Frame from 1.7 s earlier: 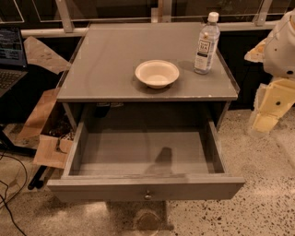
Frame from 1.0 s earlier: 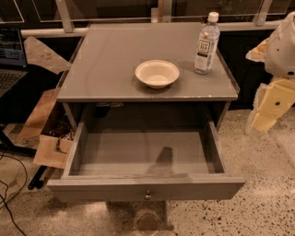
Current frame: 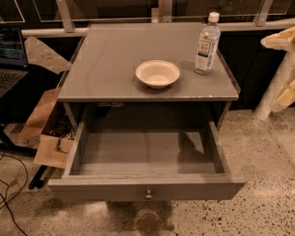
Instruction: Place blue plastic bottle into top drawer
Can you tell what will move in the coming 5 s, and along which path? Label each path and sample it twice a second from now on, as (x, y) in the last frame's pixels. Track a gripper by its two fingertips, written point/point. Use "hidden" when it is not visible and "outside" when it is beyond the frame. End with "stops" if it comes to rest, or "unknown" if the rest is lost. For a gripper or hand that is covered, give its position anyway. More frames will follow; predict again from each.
robot gripper: (274, 108)/(263, 42) (271, 97)/(266, 36) (259, 88)/(265, 33) (248, 83)/(264, 32) (246, 83)/(266, 33) (232, 79)/(257, 39) (221, 77)/(243, 43) (209, 76)/(228, 45) (202, 73)/(220, 44) (198, 69)/(214, 44) (198, 64)/(207, 49)

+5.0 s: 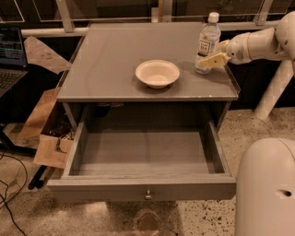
clear plastic bottle with white cap: (207, 46) (207, 46) (208, 44) (221, 34) (256, 10) (270, 6) (271, 9) (269, 15) (266, 29) (262, 47) (255, 59)
robot gripper: (198, 64)/(207, 49) (197, 64)/(207, 50) (199, 63)/(208, 49) (211, 55)/(221, 40) (242, 33)/(254, 17) (253, 26)/(265, 12) (251, 31)/(265, 18) (248, 38)/(263, 24) (242, 56)/(259, 41) (238, 72)/(256, 56) (231, 84)/(249, 68)

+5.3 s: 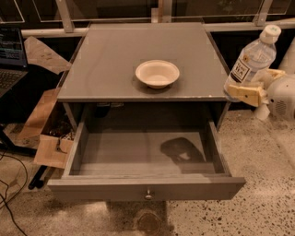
clear plastic bottle with white cap: (251, 65) (233, 89) (220, 109) (209, 116) (199, 119) (196, 128) (195, 136) (195, 143) (195, 147) stops
robot gripper: (227, 90)/(245, 75) (212, 113)/(229, 99) (201, 130)/(218, 117) (191, 135)/(206, 122) (183, 137)/(197, 124) (182, 144)/(195, 132) (182, 151)/(195, 139) (183, 157)/(195, 145) (184, 161)/(195, 150) stops

